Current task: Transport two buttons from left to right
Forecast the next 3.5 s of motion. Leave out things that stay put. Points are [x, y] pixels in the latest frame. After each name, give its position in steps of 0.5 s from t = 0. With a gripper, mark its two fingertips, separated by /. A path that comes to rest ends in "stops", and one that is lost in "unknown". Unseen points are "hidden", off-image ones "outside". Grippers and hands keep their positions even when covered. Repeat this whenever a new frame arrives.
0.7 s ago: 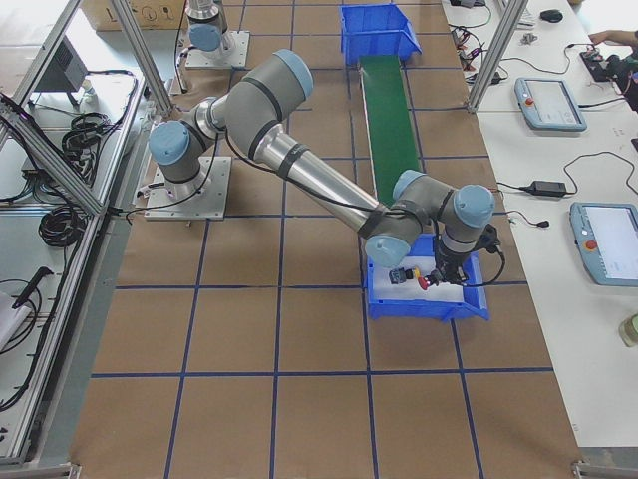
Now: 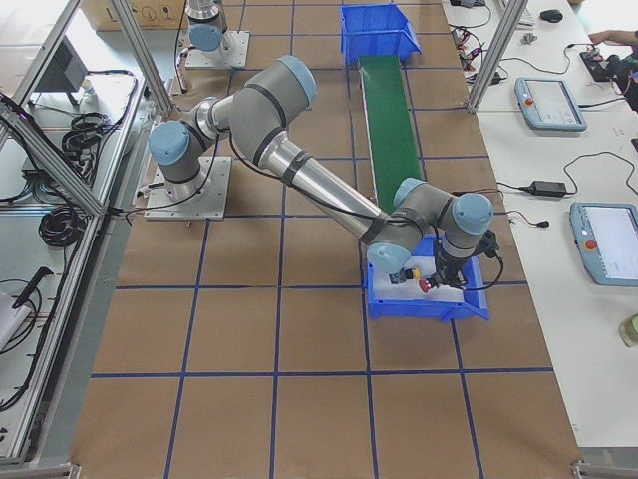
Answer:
robot's right gripper: [441, 271]/[447, 283] [442, 271]/[448, 283] [441, 269]/[449, 283] [442, 258]/[450, 273] [438, 186]/[449, 202] [406, 91]/[416, 108] [355, 57]/[360, 78] [341, 56]/[345, 77]

